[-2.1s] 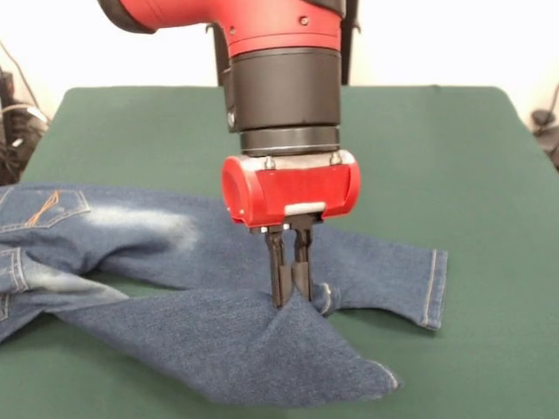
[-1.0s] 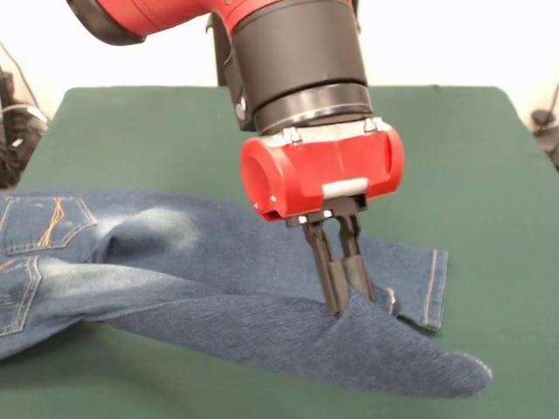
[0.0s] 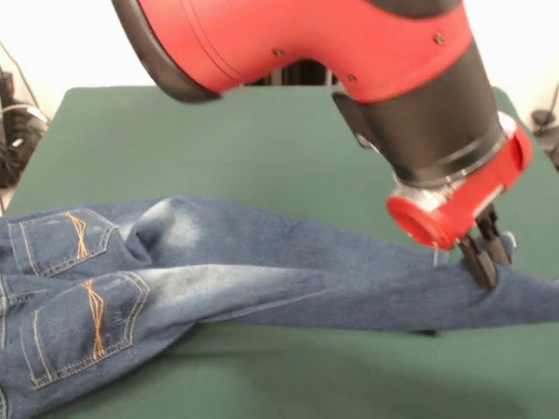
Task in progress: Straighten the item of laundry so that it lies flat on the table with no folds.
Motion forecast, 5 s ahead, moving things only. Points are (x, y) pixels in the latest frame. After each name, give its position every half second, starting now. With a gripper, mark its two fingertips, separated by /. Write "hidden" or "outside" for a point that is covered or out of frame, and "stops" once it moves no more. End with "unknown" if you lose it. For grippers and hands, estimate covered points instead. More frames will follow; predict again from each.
blue jeans: (211, 286) (217, 298) (217, 297) stops
red gripper with black fingers: (490, 287)/(507, 269) (466, 324)/(481, 307) (441, 286)/(455, 271) (420, 249)/(434, 234) (411, 250)/(425, 235) (409, 254)/(423, 239) (405, 254)/(419, 239) (392, 263)/(425, 232) (387, 265)/(426, 228) (375, 250)/(414, 214) (348, 220)/(386, 184)

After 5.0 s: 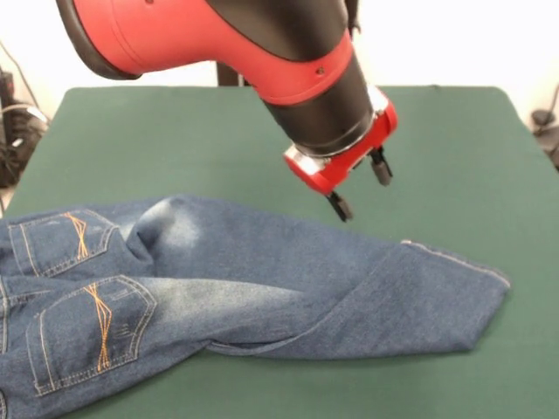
blue jeans: (213, 295) (213, 295) (213, 295) (213, 295) (213, 295) (213, 295) (214, 296) (215, 297) (217, 297) (220, 299) (224, 304)
red gripper with black fingers: (348, 220)/(386, 184) (309, 252)/(350, 221) (281, 280)/(325, 253) (286, 286)/(330, 258) (313, 284)/(353, 254) (338, 287)/(373, 256) (346, 294)/(380, 263) (349, 299)/(383, 268) (367, 301)/(402, 272) (404, 303)/(439, 273) (458, 328)/(487, 300)

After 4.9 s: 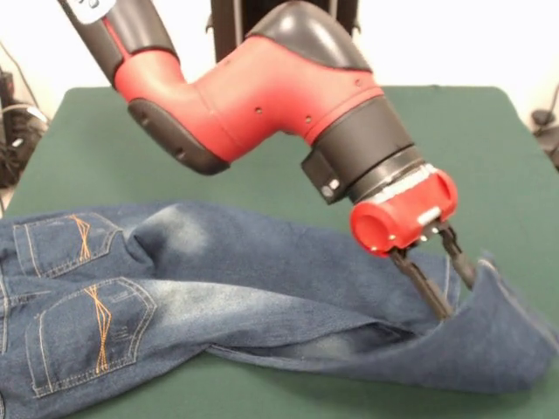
red gripper with black fingers: (449, 320)/(479, 291) (493, 360)/(520, 339) (443, 383)/(475, 364) (361, 358)/(406, 343) (318, 340)/(368, 322) (329, 340)/(377, 319) (327, 341)/(375, 319) (348, 354)/(395, 329) (379, 361)/(419, 333) (384, 369)/(420, 341) (362, 374)/(400, 348)

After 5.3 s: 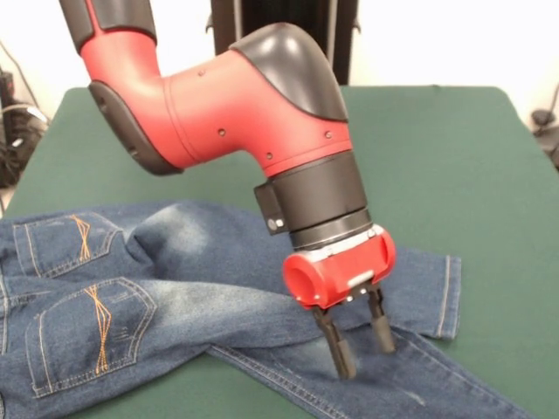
red gripper with black fingers: (348, 377)/(388, 352) (323, 381)/(370, 354) (351, 366)/(395, 339) (408, 346)/(447, 317) (452, 377)/(485, 348) (424, 380)/(457, 352) (375, 393)/(411, 366) (348, 417)/(388, 392) (368, 405)/(410, 379) (406, 380)/(447, 351) (469, 381)/(501, 351)

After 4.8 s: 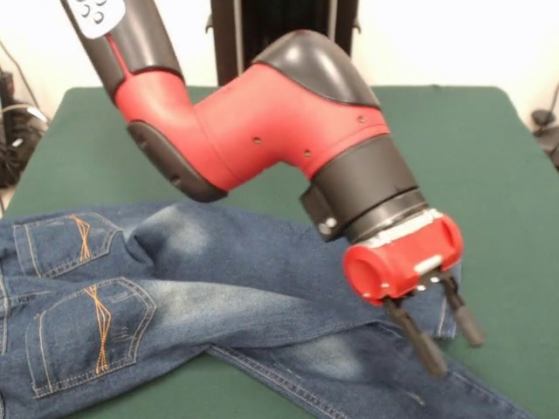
red gripper with black fingers: (439, 375)/(477, 344) (514, 392)/(537, 361) (510, 417)/(529, 391) (501, 417)/(524, 400) (492, 417)/(523, 402) (480, 417)/(516, 400) (446, 417)/(485, 398) (407, 417)/(432, 407) (379, 417)/(394, 411) (364, 415)/(380, 405) (343, 401)/(360, 390)

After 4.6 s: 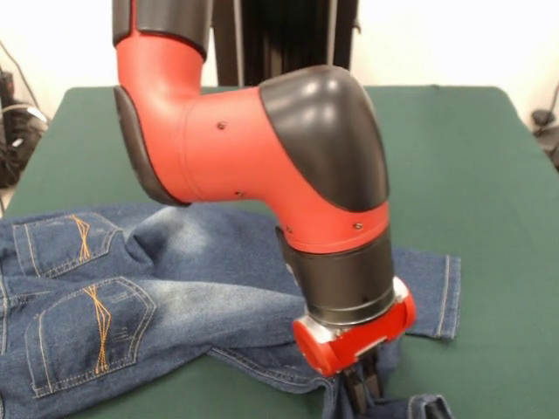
blue jeans: (211, 306) (209, 305) (209, 303) (211, 303) (214, 301) (219, 300) (221, 300) (220, 297) (218, 294) (218, 293) (219, 290)
red gripper with black fingers: (361, 413)/(377, 402) (335, 395)/(352, 385) (342, 375)/(358, 365) (359, 354)/(374, 344) (384, 332)/(399, 319) (420, 310)/(436, 295) (441, 305)/(457, 291) (438, 286)/(455, 272) (438, 264)/(455, 249) (447, 262)/(464, 246) (458, 252)/(476, 236)

